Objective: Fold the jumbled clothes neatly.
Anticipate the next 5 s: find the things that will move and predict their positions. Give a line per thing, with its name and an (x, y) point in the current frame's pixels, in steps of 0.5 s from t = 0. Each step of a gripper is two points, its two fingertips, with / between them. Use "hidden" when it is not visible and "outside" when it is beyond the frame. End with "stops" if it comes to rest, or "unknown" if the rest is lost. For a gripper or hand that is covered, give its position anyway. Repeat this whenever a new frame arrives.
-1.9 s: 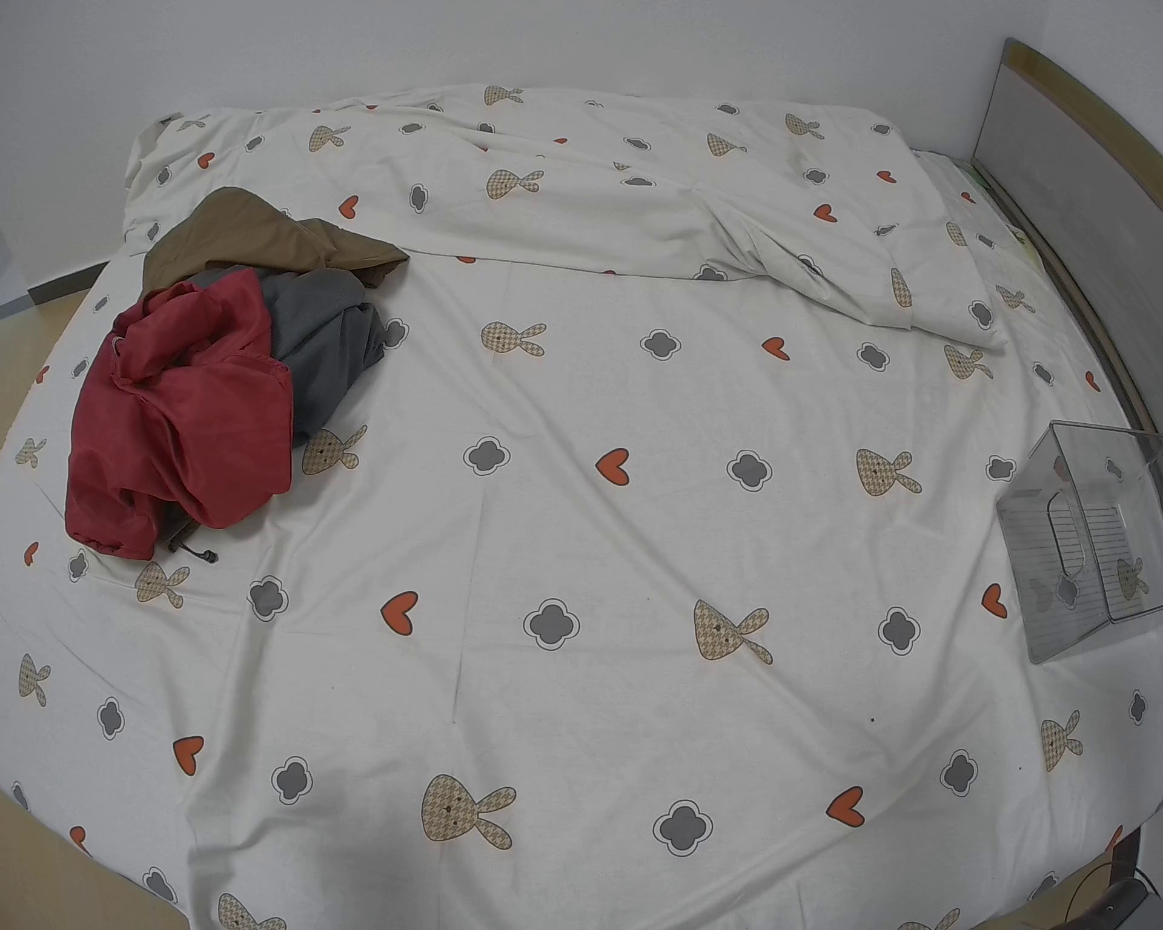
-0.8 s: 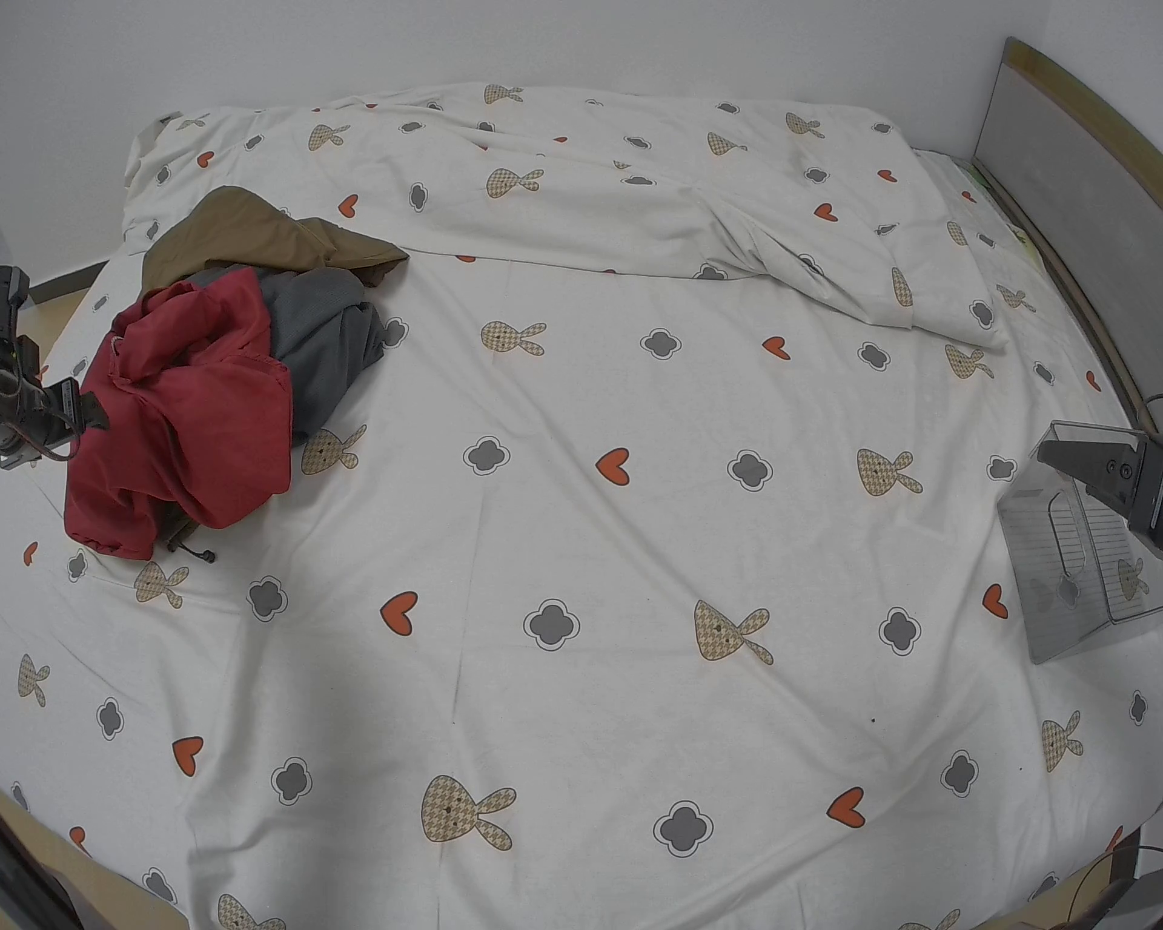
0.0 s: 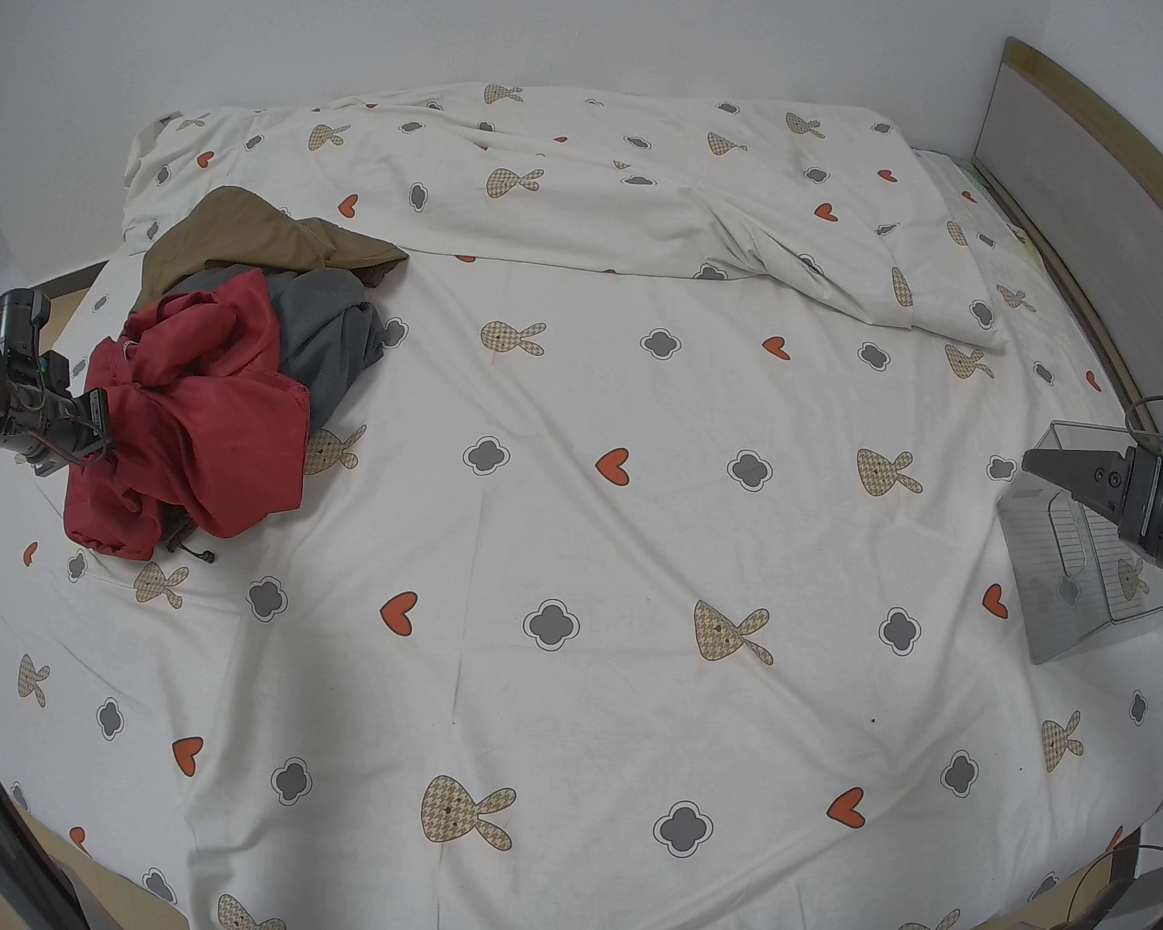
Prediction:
red button-up shirt: (185, 421) (249, 459) (313, 496) (376, 534) (452, 612) (465, 612) (465, 612) (465, 612) (465, 612) (469, 610) (487, 599)
robot's left gripper: (115, 445)/(119, 443) (158, 384)/(161, 382) (290, 355)/(294, 354) (420, 440)/(426, 441) (474, 606)/(639, 678) (324, 526)/(454, 554) (223, 519)/(311, 506) (180, 518)/(257, 490) stops
robot's right gripper: (1032, 454)/(1078, 492) (1024, 460)/(1071, 495) (1005, 488)/(1053, 514) (954, 547)/(1010, 557) (937, 568)/(996, 573) (823, 541)/(902, 548) (596, 503)/(722, 491) (437, 621)/(561, 574) (422, 653)/(536, 606) (527, 608)/(534, 606) (821, 556)/(828, 555)

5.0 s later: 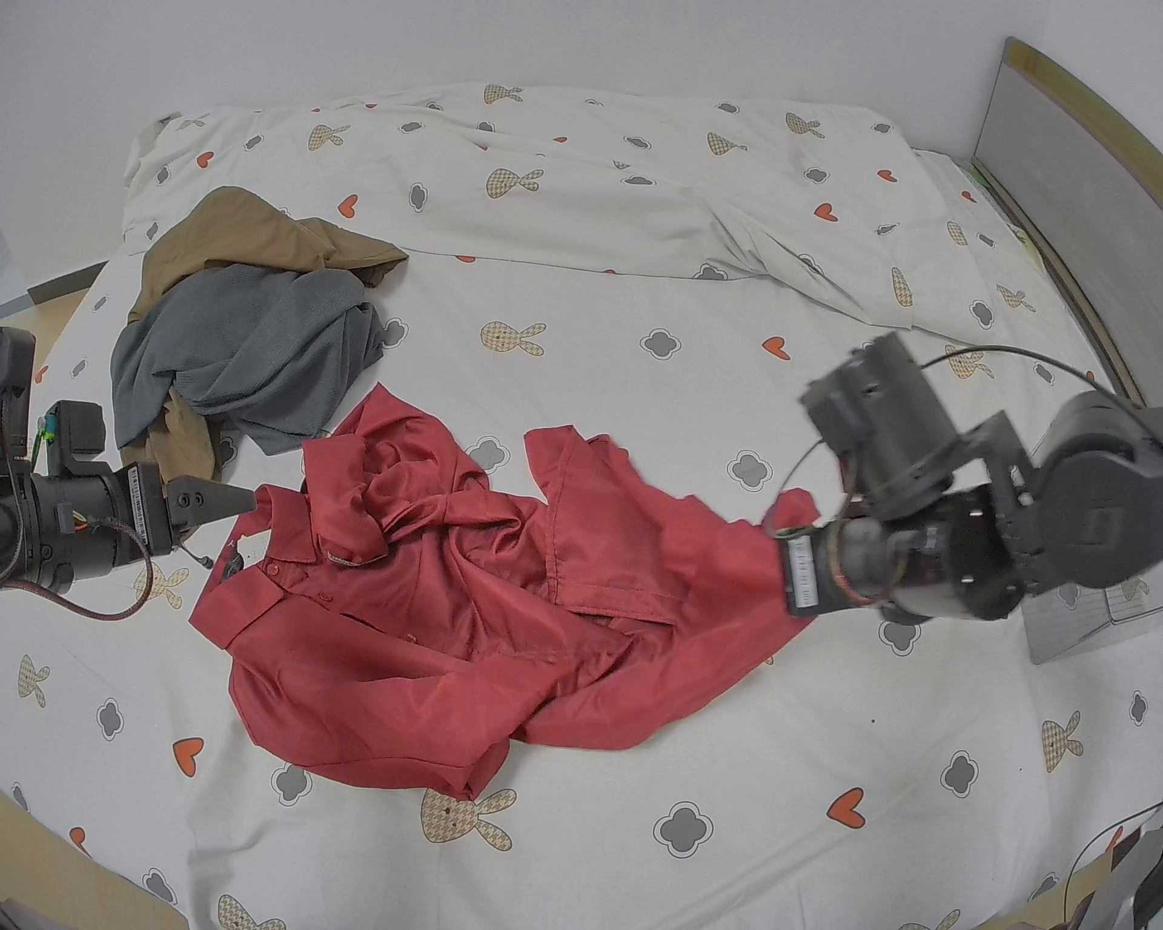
red button-up shirt: (487, 599) (567, 587) (605, 596) (605, 596) (605, 596) (605, 596) (616, 585) (628, 575) stops
robot's left gripper: (179, 522)/(256, 495) (185, 528)/(262, 501) (198, 533)/(275, 509) (211, 542)/(286, 518) (211, 537)/(285, 515) (208, 537)/(282, 514) (208, 537)/(282, 515) (207, 537)/(282, 515) (211, 540)/(286, 519) (258, 553)/(342, 559) (331, 633)/(425, 679)
robot's right gripper: (821, 556)/(828, 555) (1025, 583)/(1031, 583) (994, 586)/(1081, 588) (854, 483)/(939, 506) (737, 425)/(816, 452) (735, 441)/(773, 453) (810, 392)/(814, 394) (932, 340)/(936, 343) (914, 352)/(976, 393) (961, 371)/(1026, 421) (1012, 393)/(1067, 443)

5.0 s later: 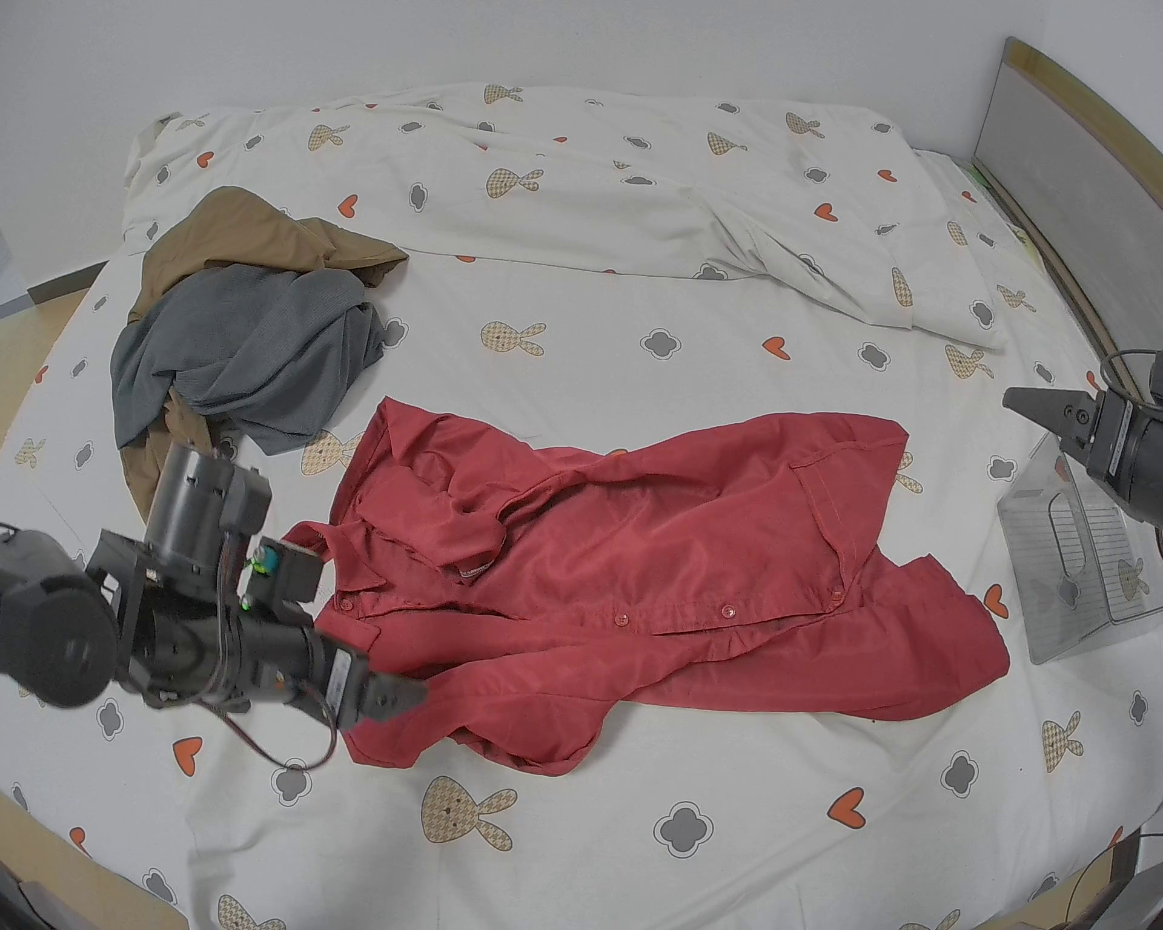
red button-up shirt: (629, 579) (629, 579) (629, 579) (629, 579) (628, 580) (627, 583) (615, 619) (610, 636) stops
robot's left gripper: (331, 633)/(425, 679) (391, 739)/(480, 844) (478, 755)/(553, 861) (505, 739)/(578, 834) (501, 738)/(537, 787) (498, 759)/(501, 764) (455, 900)/(458, 905) (470, 920)/outside (423, 863)/outside (302, 636)/(392, 699) (224, 556)/(304, 582)
robot's right gripper: (1012, 393)/(1067, 443) (1004, 431)/(1059, 473) (1003, 437)/(1057, 478) (1004, 436)/(1058, 478) (1006, 435)/(1060, 477) (1009, 433)/(1061, 475) (1001, 444)/(1054, 483) (993, 456)/(1048, 493) (953, 512)/(1017, 539) (884, 621)/(966, 638) (867, 609)/(955, 624)

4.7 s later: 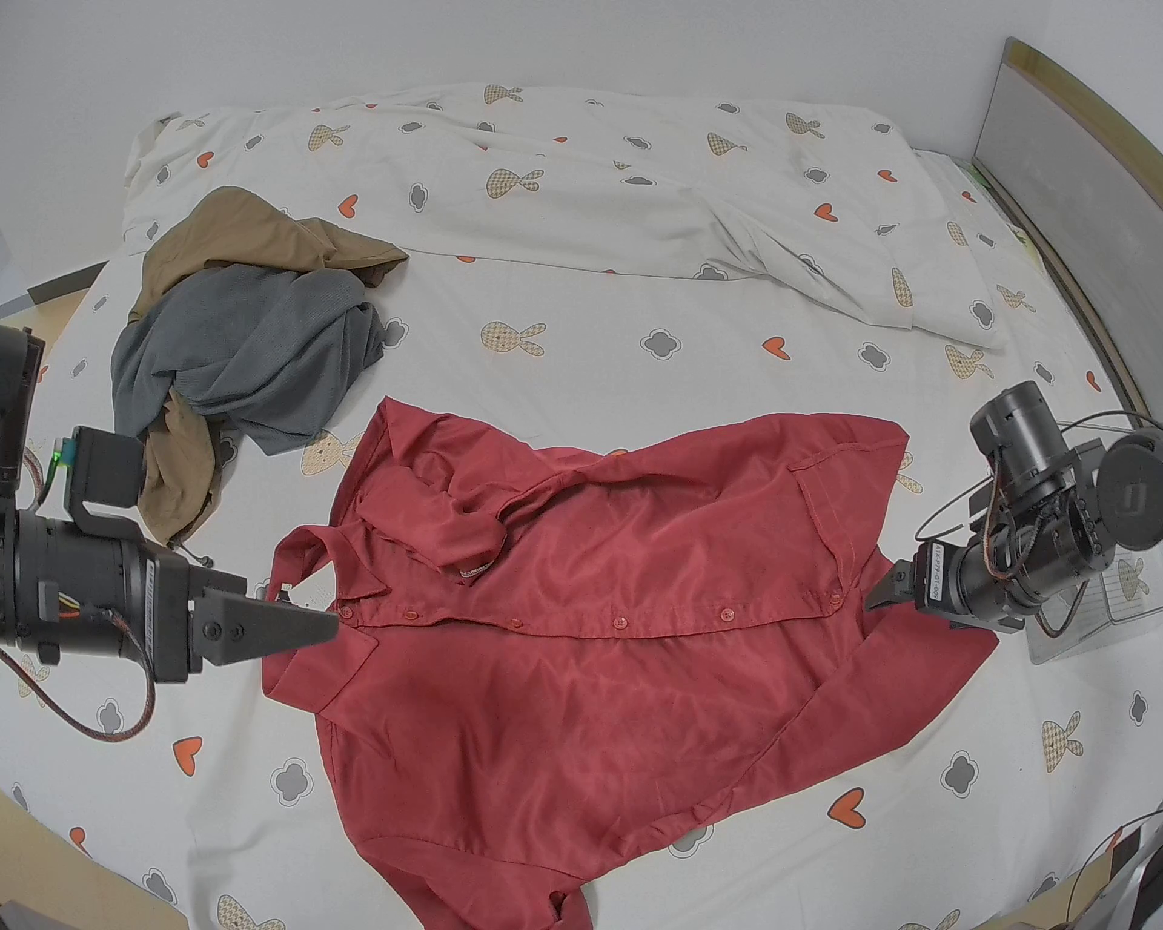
red button-up shirt: (609, 639) (609, 639) (609, 639) (610, 639) (616, 644) (627, 652) stops
robot's left gripper: (249, 578)/(334, 613) (217, 550)/(296, 574) stops
robot's right gripper: (870, 600)/(954, 621) (862, 615)/(949, 629) (863, 640)/(950, 649) (913, 660)/(919, 661) (973, 711)/(977, 711) (998, 814)/(1031, 809) (972, 725)/(1052, 735) (873, 512)/(939, 544) (852, 486)/(900, 523) (832, 465)/(880, 505) (853, 461)/(899, 502)

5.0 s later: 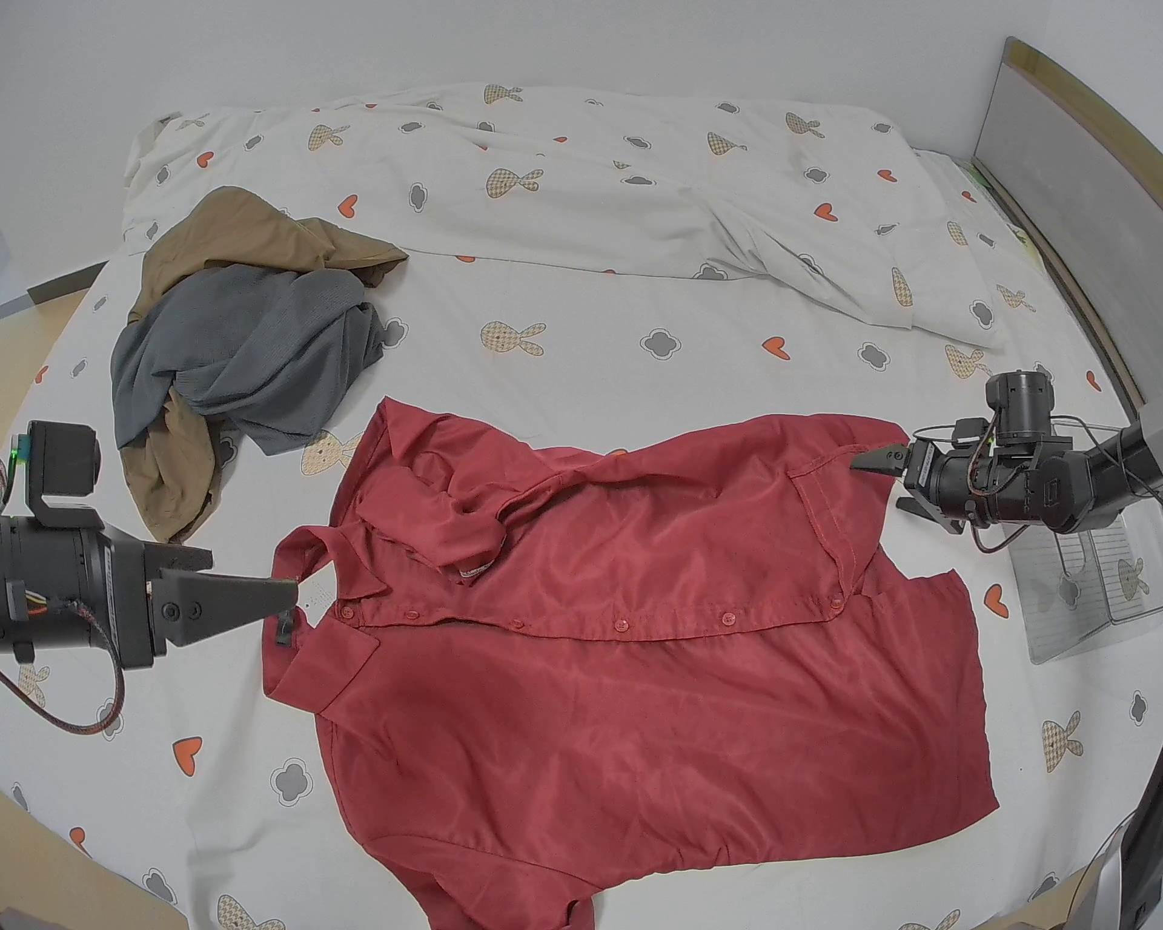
red button-up shirt: (629, 654) (626, 655) (612, 660) (602, 670) (602, 670) (602, 670) (602, 670) (602, 670) (602, 668) (602, 668) (607, 658)
robot's right gripper: (853, 461)/(899, 502) (835, 473)/(838, 475) (717, 470)/(721, 471) (649, 594)/(725, 590) (734, 545)/(807, 554) (748, 524)/(805, 533) (680, 562)/(744, 566) (666, 528)/(730, 551) (651, 487)/(709, 537) (659, 528)/(670, 536) (792, 406)/(794, 410)

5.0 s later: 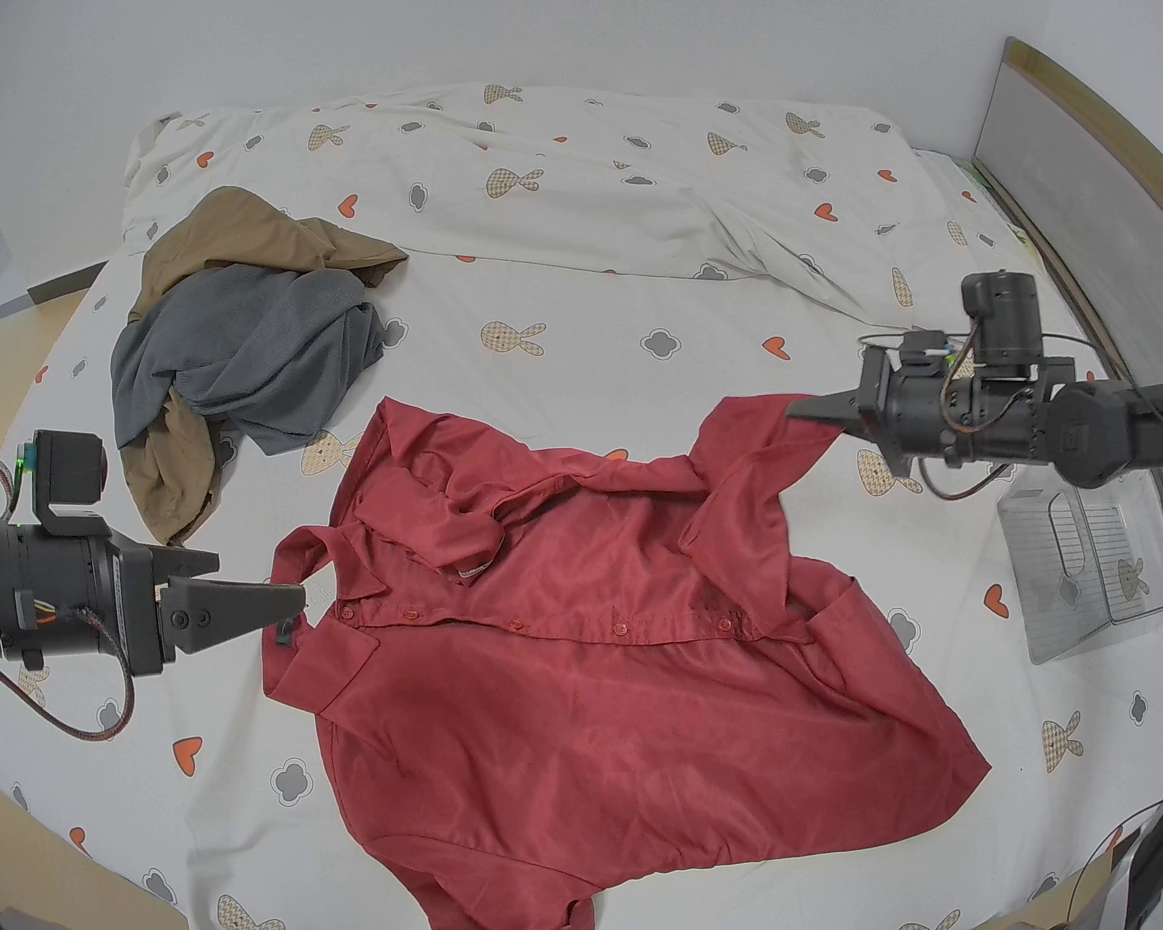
robot's left gripper: (222, 554)/(301, 586) (223, 556)/(302, 588) (224, 560)/(303, 592) (226, 563)/(306, 596) (231, 567)/(311, 602) (232, 567)/(312, 602) stops
robot's right gripper: (792, 406)/(794, 410) (907, 324)/(909, 328) (893, 342)/(911, 370) (877, 420)/(919, 461) (864, 495)/(919, 520) (860, 496)/(903, 527) (860, 520)/(891, 560) (838, 503)/(856, 561) (976, 391)/(957, 463) (979, 457)/(959, 519) (917, 479)/(907, 535)

